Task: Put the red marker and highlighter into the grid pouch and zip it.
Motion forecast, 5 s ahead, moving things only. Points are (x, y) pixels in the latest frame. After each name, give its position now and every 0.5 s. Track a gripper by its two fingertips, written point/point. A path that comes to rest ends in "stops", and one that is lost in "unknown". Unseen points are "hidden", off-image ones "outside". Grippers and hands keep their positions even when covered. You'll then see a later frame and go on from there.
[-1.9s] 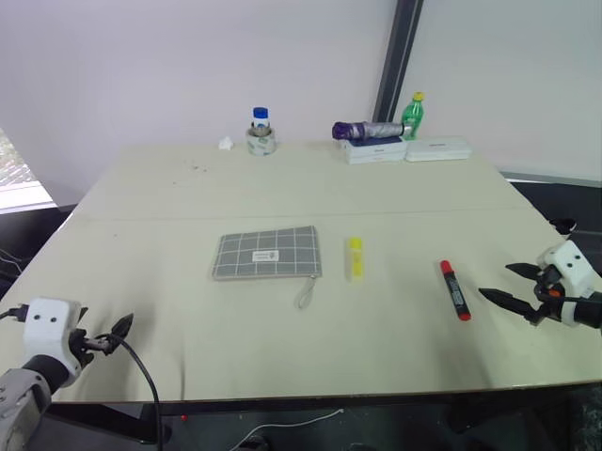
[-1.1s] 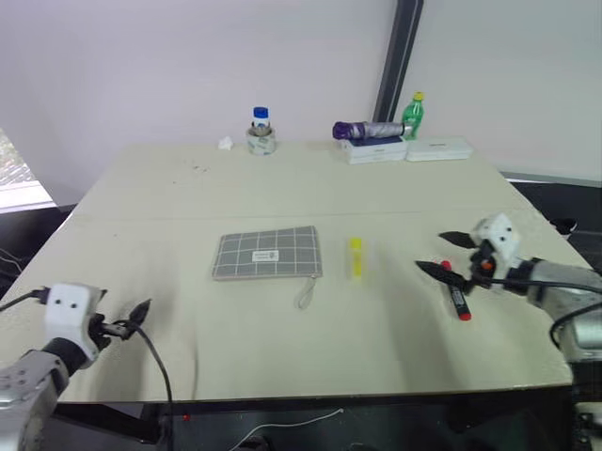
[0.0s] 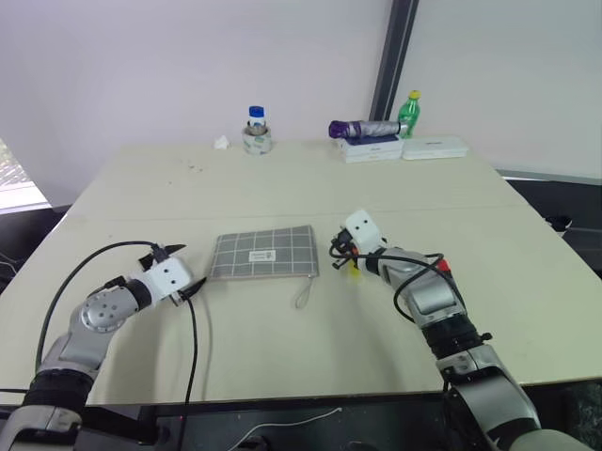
grey grid pouch: (264, 253) (261, 254) (252, 253) (257, 264) (258, 269) (256, 270) (257, 270) (242, 274) (235, 276) (231, 279) (236, 278)
yellow highlighter: (356, 258) hidden (347, 256) hidden (347, 256) stops
red and black marker: (452, 289) (452, 289) (446, 286) (445, 286) (445, 286) (445, 286) (445, 286) (445, 286) (443, 285) (438, 282) (443, 285)
left gripper: (207, 277)/(186, 245) (210, 277)/(200, 238) (206, 271)/(205, 257) (212, 285)/(210, 280) (212, 300)/(201, 279) (198, 310)/(189, 282) (202, 305)/(199, 274) (216, 308)/(212, 278) (217, 311)/(211, 282) (178, 321)/(172, 292) (180, 304)/(175, 275)
right gripper: (331, 242)/(334, 241) (309, 254)/(312, 251) (304, 256)/(307, 253) (307, 252)/(310, 249) (305, 249)/(308, 247) (303, 249)/(306, 246) (305, 255)/(308, 252) (292, 262)/(295, 259) (288, 263)/(291, 260) (292, 259)/(294, 257) (291, 258)/(294, 256)

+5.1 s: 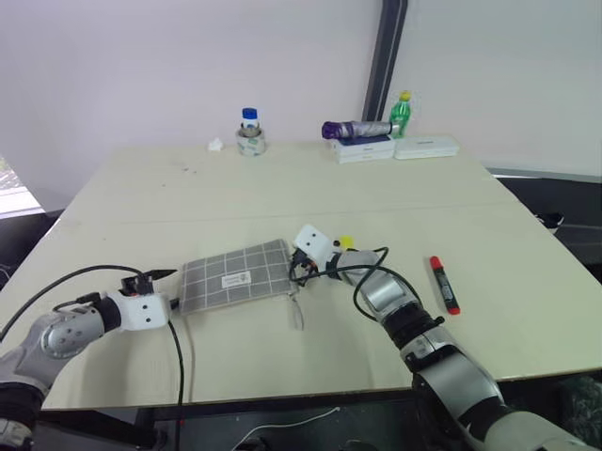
grey grid pouch: (238, 277) (237, 281) (233, 286) (250, 264) (267, 241) (281, 241) (290, 239) (300, 236) (300, 231) (268, 224) (277, 228)
left gripper: (182, 300)/(178, 271) (195, 306)/(201, 278) (215, 306)/(217, 303) (233, 283)/(232, 280) (250, 259)/(247, 257) (261, 260)/(258, 259) (270, 259)/(267, 257) (279, 258)/(277, 256) (276, 256)/(273, 254) (245, 251)/(242, 249) (255, 256)/(252, 254)
right gripper: (291, 258)/(293, 256) (288, 262)/(291, 259) (286, 262)/(289, 259) (303, 248)/(311, 239) (320, 234)/(334, 219) (306, 241)/(318, 230) (292, 252)/(299, 244) (277, 262)/(279, 258) (282, 269)/(287, 264) (342, 256)/(361, 242) (353, 269)/(360, 253)

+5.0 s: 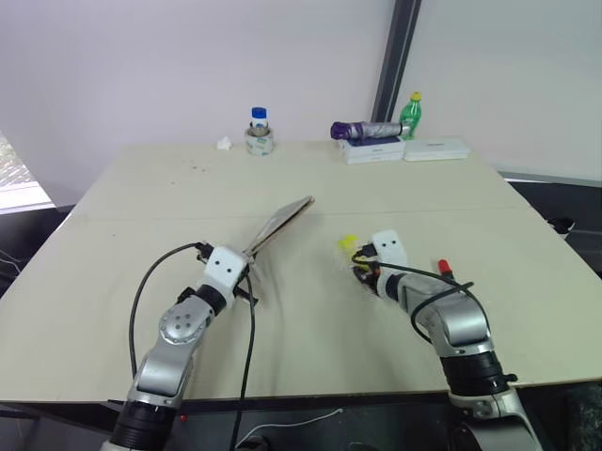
grey grid pouch: (277, 228) (287, 228) (293, 231) (304, 242) (318, 259) (334, 246) (342, 241) (340, 241) (343, 243) (354, 258) (354, 254)
yellow highlighter: (357, 256) (357, 213) (340, 225) (342, 244) (344, 278) (336, 248) (345, 241) hidden hidden hidden hidden
red and black marker: (455, 290) (455, 290) (455, 290) (455, 290) hidden (455, 290) (455, 290) (435, 247) (397, 255) (379, 266) (371, 277)
left gripper: (255, 256)/(252, 254) (265, 254)/(262, 252) (271, 255)/(268, 253) (280, 264)/(278, 261) (298, 287)/(299, 284) (303, 269)/(301, 266) (312, 261)/(310, 258) (310, 261)/(309, 258) (313, 263)/(311, 260) (324, 277)/(325, 273) (327, 269)/(327, 266)
right gripper: (353, 269)/(360, 253) (362, 231)/(373, 223) (346, 241)/(359, 230) (347, 257)/(358, 245) (335, 286)/(340, 270) (399, 265)/(421, 238) (448, 308)/(468, 290) (446, 266)/(454, 258) (413, 272)/(420, 259) (395, 277)/(400, 267) (374, 268)/(383, 250)

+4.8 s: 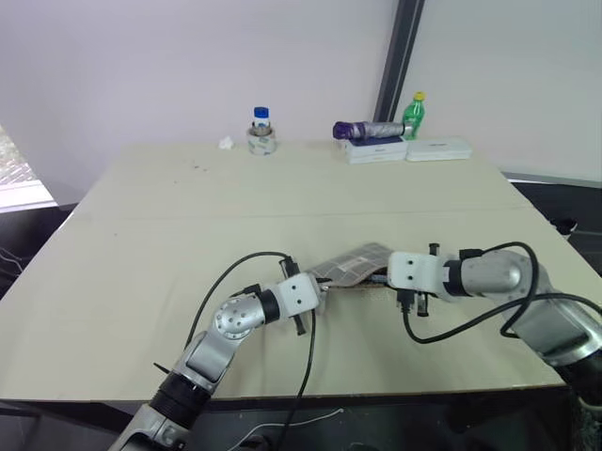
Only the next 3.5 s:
grey grid pouch: (358, 268) (348, 233) (340, 212) (335, 224) (332, 238) (316, 235) (299, 243) (296, 256)
left gripper: (331, 283)/(333, 280) (322, 249)/(319, 246) (325, 229)/(321, 226) (321, 237)/(317, 235) (314, 248)/(311, 245) (294, 247)/(291, 245) (269, 265)/(253, 252) (242, 280)/(215, 262)
right gripper: (368, 280)/(373, 272) (384, 249)/(397, 217) (325, 254)/(345, 234) (341, 234)/(350, 224) (380, 214)/(382, 210) (404, 223)/(411, 217) (400, 240)/(410, 232) (397, 249)/(407, 240)

